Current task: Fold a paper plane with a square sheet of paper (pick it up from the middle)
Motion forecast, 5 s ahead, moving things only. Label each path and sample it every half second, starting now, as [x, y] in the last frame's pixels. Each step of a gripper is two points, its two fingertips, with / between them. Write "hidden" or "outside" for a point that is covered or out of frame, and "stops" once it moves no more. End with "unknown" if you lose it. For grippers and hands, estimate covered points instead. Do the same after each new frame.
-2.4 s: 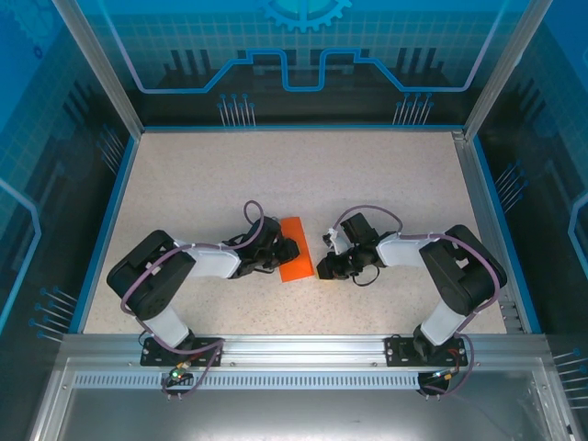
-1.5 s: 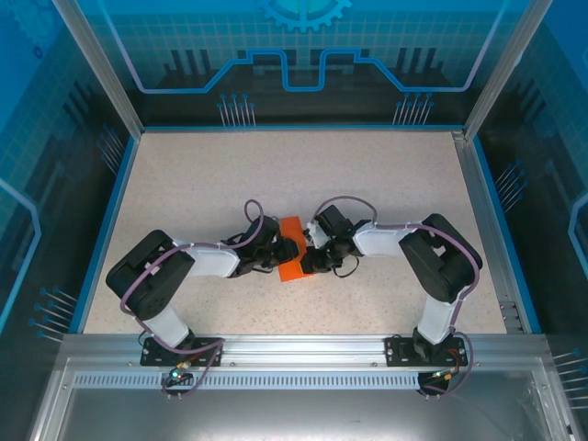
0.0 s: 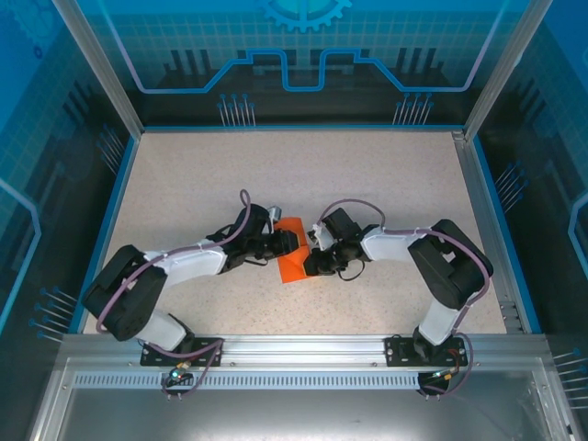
robot's right gripper: [305, 273]/[308, 273] [301, 268]/[304, 268] [308, 275]/[312, 274] [319, 271]/[325, 271] [316, 258]/[327, 259] [311, 240]/[324, 241] [307, 251]/[322, 252] [301, 257]/[315, 257] [298, 256]/[311, 257] [299, 256]/[310, 255] [301, 256]/[305, 255]

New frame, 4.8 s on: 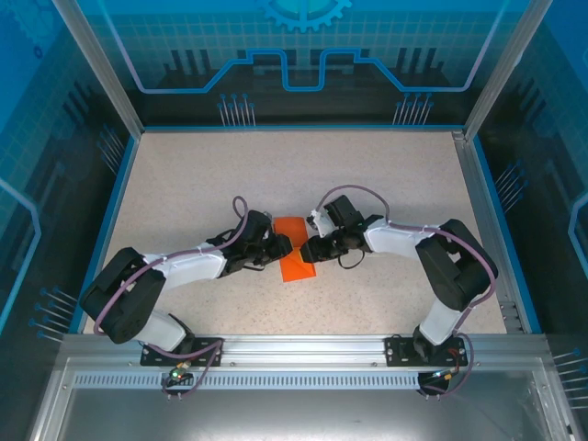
robot's left gripper: [281, 250]/[289, 247] [282, 246]/[290, 242] [287, 233]/[295, 230] [287, 240]/[294, 237] [287, 242]/[294, 239] [287, 242]/[294, 239] [286, 240]/[294, 237] [290, 241]/[298, 239] [296, 253]/[301, 251] [294, 257]/[299, 256] [292, 257]/[296, 256]

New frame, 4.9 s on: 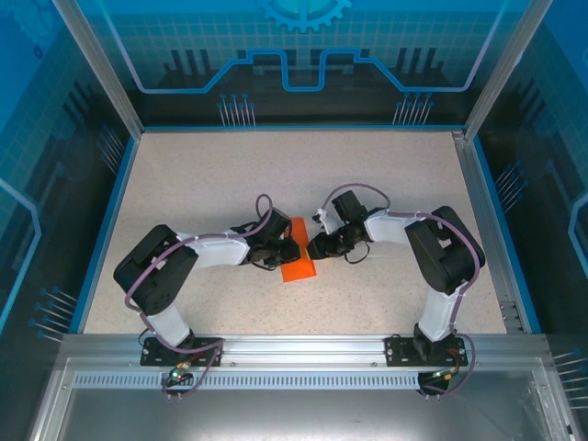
orange folded paper sheet: [294, 249] [294, 249] [294, 249] [295, 249] [295, 249] [295, 249] [294, 249] [293, 248] [301, 233] [334, 209] [329, 255]
robot's left gripper: [292, 257]/[297, 256] [292, 257]/[296, 256] [289, 257]/[295, 256] [286, 251]/[291, 250] [287, 252]/[293, 251] [287, 252]/[292, 251] [287, 253]/[292, 251] [287, 252]/[292, 251] [284, 247]/[292, 244] [249, 239]/[263, 233] [216, 247]/[231, 237]
robot's right gripper: [308, 257]/[315, 256] [306, 256]/[312, 256] [310, 256]/[319, 257] [307, 266]/[315, 267] [308, 266]/[317, 267] [310, 267]/[320, 268] [307, 266]/[315, 268] [302, 264]/[309, 266] [306, 260]/[306, 260] [346, 232]/[347, 232] [322, 263]/[327, 259]

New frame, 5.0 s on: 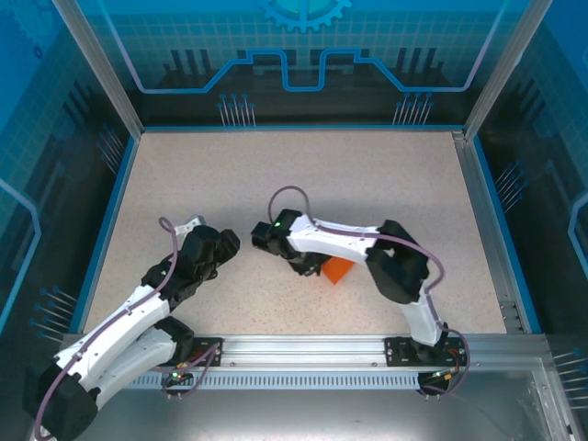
orange folded paper sheet: [329, 255] [319, 266] [319, 266] [319, 266] [319, 266] [319, 266] [317, 264] [314, 261] [311, 259] stops
robot's left gripper: [216, 247]/[231, 237] [228, 247]/[243, 239] [293, 250]/[307, 249] [297, 265]/[307, 264] [302, 273]/[310, 273] [294, 258]/[307, 258] [304, 264]/[312, 265] [305, 265]/[305, 265] [296, 263]/[296, 263] [282, 260]/[292, 255] [296, 258]/[301, 257]
robot's right gripper: [320, 264]/[326, 259] [293, 261]/[314, 254] [332, 268]/[346, 271] [321, 258]/[334, 261] [318, 249]/[330, 252] [326, 251]/[340, 253] [335, 262]/[351, 265] [330, 262]/[352, 267] [323, 262]/[341, 268] [316, 261]/[332, 267] [314, 260]/[330, 267]

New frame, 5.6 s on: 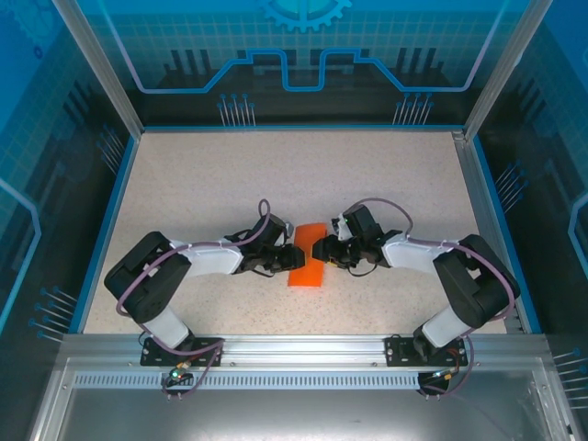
robot's left gripper: [297, 264]/[304, 262] [300, 274]/[314, 285] [305, 275]/[318, 294] [305, 276]/[313, 288] [311, 279]/[311, 279] [308, 273]/[308, 274] [308, 275]/[308, 275] [303, 270]/[303, 270] [298, 265]/[298, 265] [296, 265]/[296, 265] [294, 263]/[294, 263]
robot's right gripper: [312, 255]/[322, 260] [313, 255]/[318, 257] [314, 257]/[318, 258] [314, 256]/[319, 258] [314, 257]/[319, 259] [321, 254]/[328, 257] [312, 237]/[314, 238] [312, 247]/[315, 247] stops

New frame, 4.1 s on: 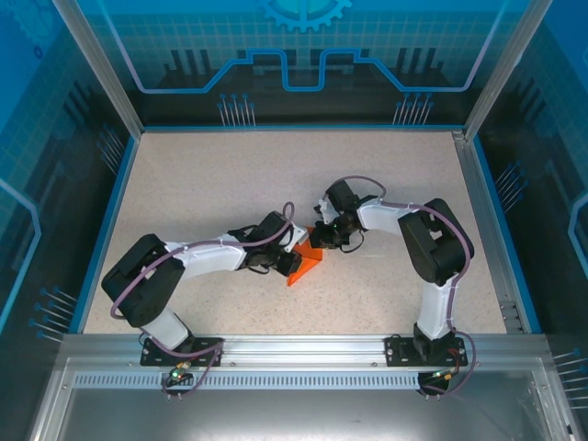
robot's right gripper: [312, 247]/[315, 247] [312, 247]/[315, 247] [312, 247]/[315, 247] [312, 247]/[315, 247] [312, 247]/[315, 247] [312, 247]/[315, 247] [314, 244]/[318, 244] [303, 260]/[306, 261] [298, 260]/[301, 260] [301, 264]/[304, 265] [305, 256]/[308, 257]

